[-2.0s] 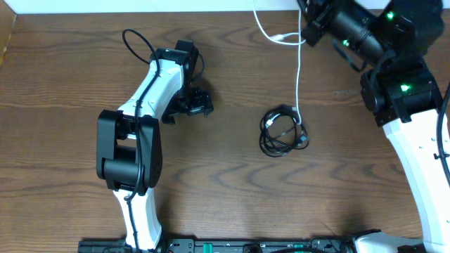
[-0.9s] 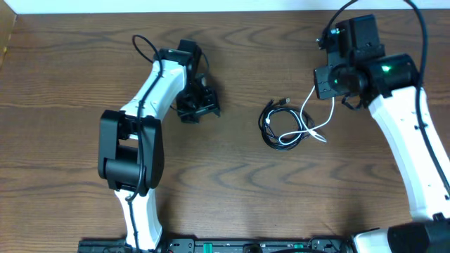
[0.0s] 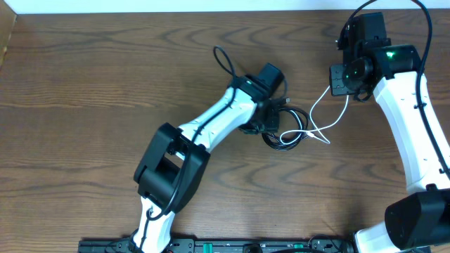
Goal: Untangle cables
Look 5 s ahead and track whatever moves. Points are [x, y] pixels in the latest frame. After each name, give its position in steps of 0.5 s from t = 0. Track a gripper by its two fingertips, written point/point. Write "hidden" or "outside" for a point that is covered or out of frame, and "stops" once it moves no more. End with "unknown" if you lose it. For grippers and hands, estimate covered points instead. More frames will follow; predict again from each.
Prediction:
white cable: [311, 121] [311, 121] [311, 121] [296, 118] [293, 112] [312, 106] [322, 104] [313, 104] [313, 104] [308, 104] [295, 105]
black cable: [283, 125] [283, 125] [283, 125] [262, 128] [234, 125] [212, 122] stops
robot's left gripper: [260, 129]/[274, 129] [259, 131]/[273, 131] [260, 131]/[272, 131] [249, 133]/[251, 133] [211, 124]/[212, 124] [182, 123]/[183, 122] [178, 123]/[179, 123] [189, 117]/[199, 113] [202, 117]/[211, 116] [200, 116]/[208, 115] [196, 111]/[197, 111]
robot's right gripper: [344, 84]/[344, 84] [344, 84]/[344, 84] [342, 85]/[342, 85] [330, 86]/[330, 86] [308, 85]/[308, 85] [379, 82]/[379, 82] [394, 83]/[394, 83] [354, 74]/[354, 74] [353, 74]/[353, 74] [347, 75]/[347, 75] [326, 77]/[326, 77]

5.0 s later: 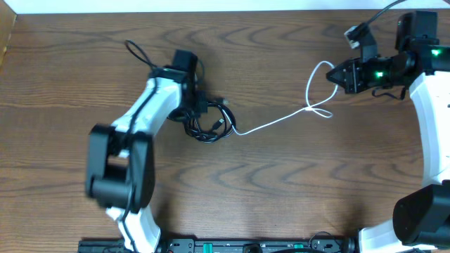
white cable: [295, 105] [290, 104] [276, 90] [290, 49] [304, 99] [302, 114] stops
black cable: [209, 121] [199, 109] [198, 110] [201, 110] [210, 116] stops
robot's left gripper: [196, 111]/[197, 111] [177, 90]/[179, 89] [171, 101]/[172, 100] [173, 109]/[175, 109] [185, 122]/[186, 121] stops
robot's right gripper: [326, 77]/[326, 77] [322, 78]/[322, 78] [304, 54]/[304, 54] outside [358, 64]/[358, 64] [336, 87]/[360, 91] [310, 81]/[336, 82] [263, 98]/[278, 88] [236, 124]/[247, 111] [243, 138]/[251, 126] [244, 133]/[249, 125]

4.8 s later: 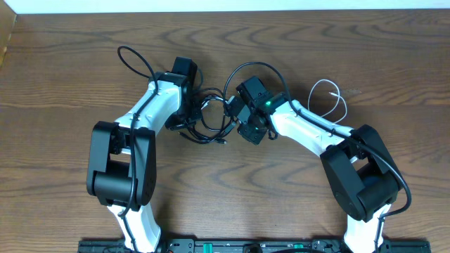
white cable: [300, 113] [300, 113] [299, 112] [296, 111] [293, 110] [290, 110] [307, 113] [313, 115] stops
black cable: [210, 117] [210, 117] [210, 117] [209, 111] [208, 106] [207, 100] [190, 110] [179, 122] [178, 126] stops
robot's left gripper: [186, 125]/[188, 124] [186, 125]/[188, 124] [183, 124]/[196, 121] [194, 119]/[207, 115] [202, 119]/[203, 119] [190, 94]/[192, 93] [178, 96]/[179, 96] [175, 102]/[177, 101] [168, 103]/[184, 99] [166, 104]/[186, 99] [159, 106]/[193, 97]
robot's right gripper: [244, 135]/[250, 126] [246, 129]/[247, 129] [247, 118]/[247, 118] [241, 114]/[241, 114] [244, 112]/[244, 112] [268, 97]/[268, 97] [312, 90]/[312, 90] [313, 89]/[327, 84] [312, 94]/[346, 88] [313, 116]/[338, 117] [316, 128]/[334, 131]

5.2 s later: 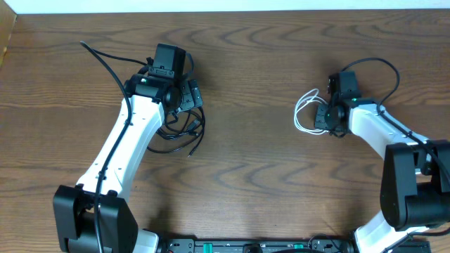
white cable: [312, 114] [315, 111] [316, 110] [319, 109] [337, 107] [366, 104] [394, 101] hidden [400, 100] stops
robot's right gripper: [325, 122]/[326, 123] [329, 109]/[336, 111] [318, 110]/[334, 110] [303, 127]/[318, 121] [323, 109]/[323, 109] [363, 102]/[363, 102] [377, 99]/[408, 100] [363, 99]/[395, 104] [341, 91]/[373, 104] [308, 98]/[309, 98] [273, 97]/[282, 97]

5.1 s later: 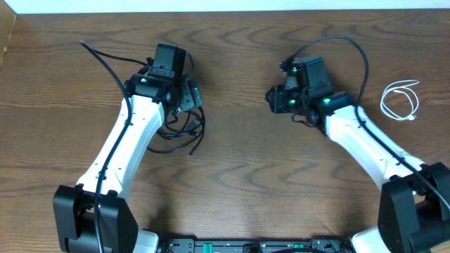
robot's right gripper: [264, 96]/[274, 95] [226, 111]/[243, 104] [215, 123]/[226, 117] [221, 120]/[221, 120] stops

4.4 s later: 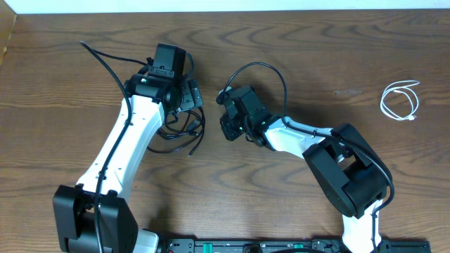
robot's left gripper: [159, 106]/[193, 97] [159, 106]/[193, 97] [159, 106]/[193, 97] [159, 106]/[193, 97] [159, 106]/[193, 97] [159, 106]/[193, 97] [160, 104]/[193, 96] [158, 110]/[191, 102] [153, 112]/[154, 112] [166, 123]/[169, 122] [155, 122]/[166, 118]
robot's right gripper: [221, 121]/[221, 121] [221, 121]/[221, 121] [221, 121]/[221, 121] [221, 121]/[221, 121] [221, 121]/[221, 121] [221, 121]/[221, 121] [221, 121]/[221, 121] [221, 121]/[221, 121] [215, 123]/[217, 121] [208, 124]/[211, 122] [208, 128]/[212, 125]

